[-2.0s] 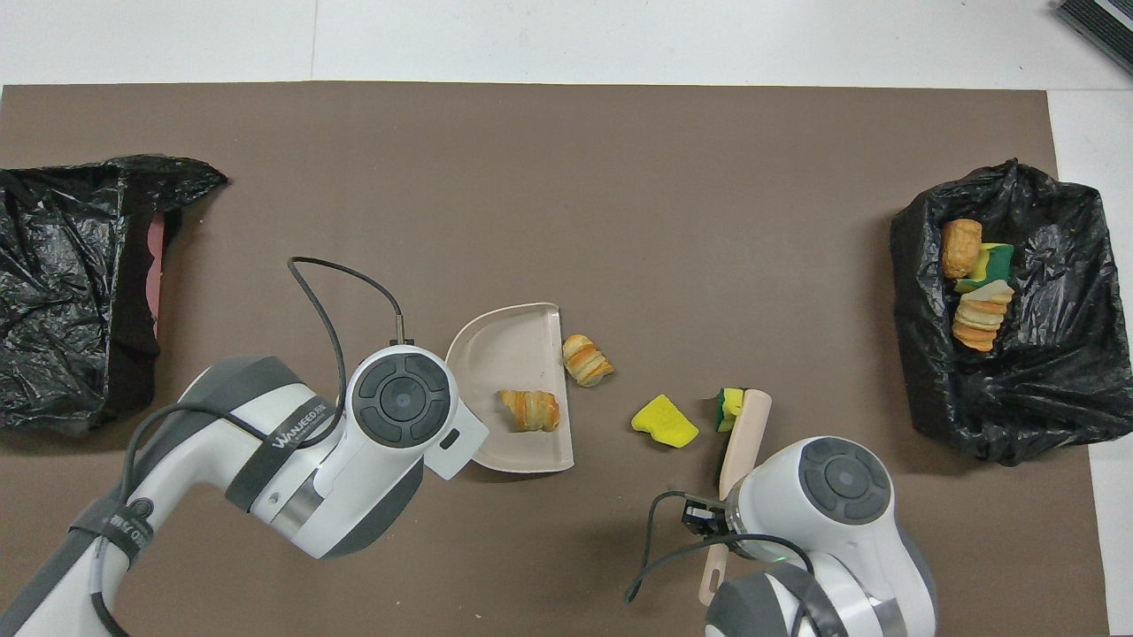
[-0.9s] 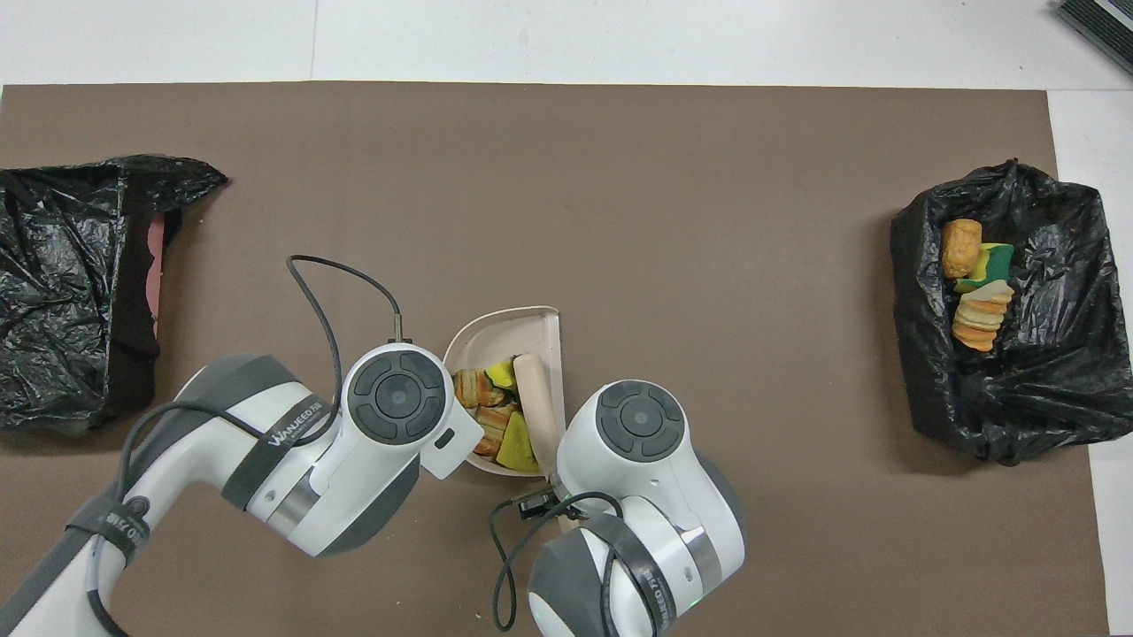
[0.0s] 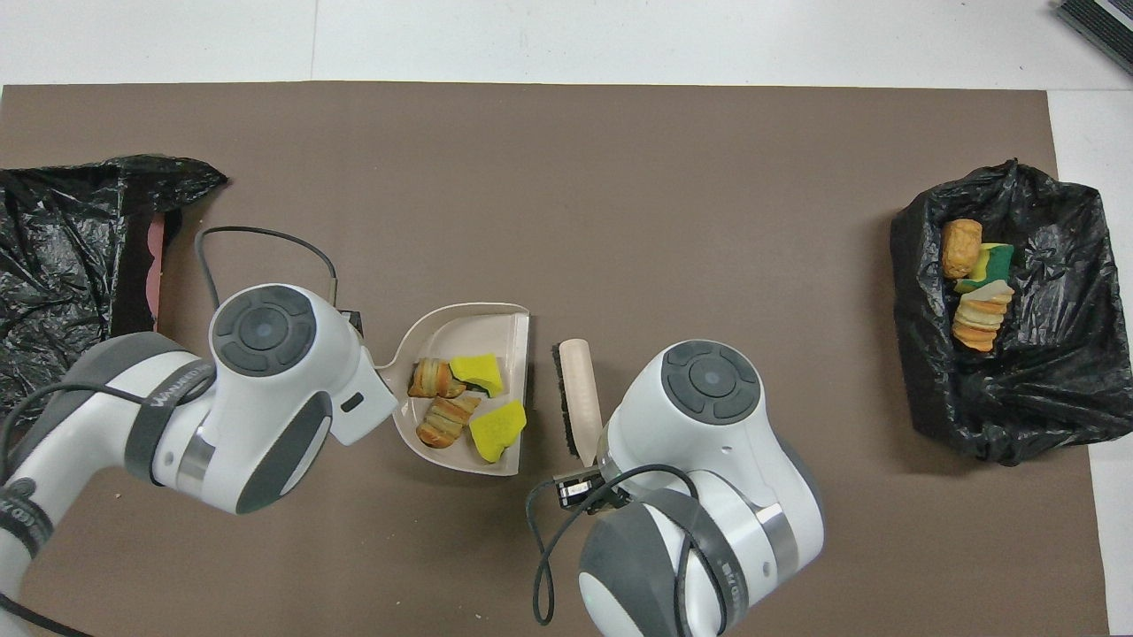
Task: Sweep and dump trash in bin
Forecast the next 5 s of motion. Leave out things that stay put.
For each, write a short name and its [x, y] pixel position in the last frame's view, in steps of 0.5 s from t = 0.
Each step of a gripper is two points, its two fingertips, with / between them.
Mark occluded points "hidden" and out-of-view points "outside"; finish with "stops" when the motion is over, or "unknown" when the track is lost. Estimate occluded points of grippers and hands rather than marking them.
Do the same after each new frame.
beige dustpan: [453, 386] [331, 333] [142, 297] [14, 294] hidden hidden hidden hidden [24, 269] [150, 229] [343, 224]
beige hand brush: [588, 444] [535, 515] [524, 529] stops
small croissant: [448, 418] [338, 372] [158, 343] [11, 345] hidden hidden hidden hidden hidden hidden hidden
small croissant: [434, 379] [320, 329] [136, 299] [2, 303] hidden hidden [7, 265] [4, 269] hidden hidden hidden
yellow-green sponge piece: [498, 428] [385, 376] [203, 338] [62, 334] hidden hidden [11, 349] [21, 353] [46, 345] [46, 345] hidden
yellow-green sponge piece: [476, 372] [364, 316] [173, 277] [30, 273] hidden [21, 335] [44, 299] [50, 290] [50, 290] hidden hidden
robot's left gripper: [348, 383]/[351, 360] [220, 343]/[221, 318] [6, 326]/[4, 298] outside outside outside outside outside outside [59, 302]/[37, 281] [295, 311]/[270, 301]
robot's right gripper: [610, 501]/[591, 505] [551, 571]/[532, 573] [542, 575]/[514, 578] [585, 527]/[511, 530] [671, 452]/[590, 465] [775, 376]/[692, 390] [952, 329]/[862, 330] [1069, 314]/[972, 306] [1100, 318]/[1001, 305] stops

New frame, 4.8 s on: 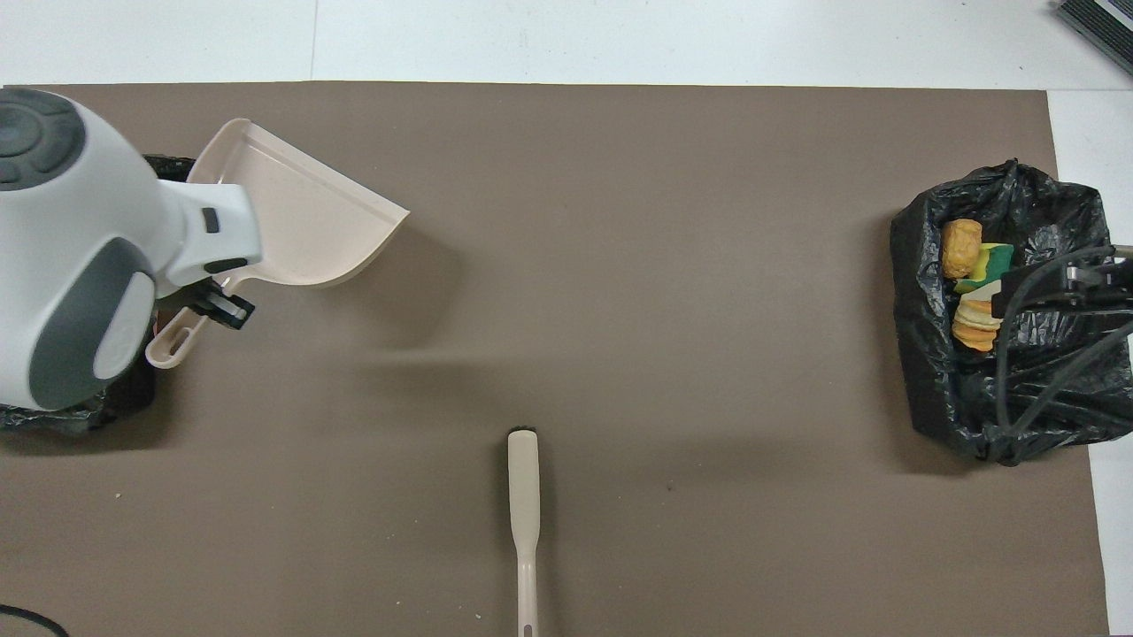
beige dustpan: [287, 221] [437, 232] [502, 251] [525, 261] [539, 264] stops
robot's left gripper: [220, 312]/[196, 299] [433, 316]/[410, 312] [501, 328]/[478, 327] [544, 327]/[522, 327] [559, 321]/[513, 322] [472, 297]/[397, 292] [303, 312]/[210, 297] [138, 329]/[31, 308] [103, 330]/outside stops

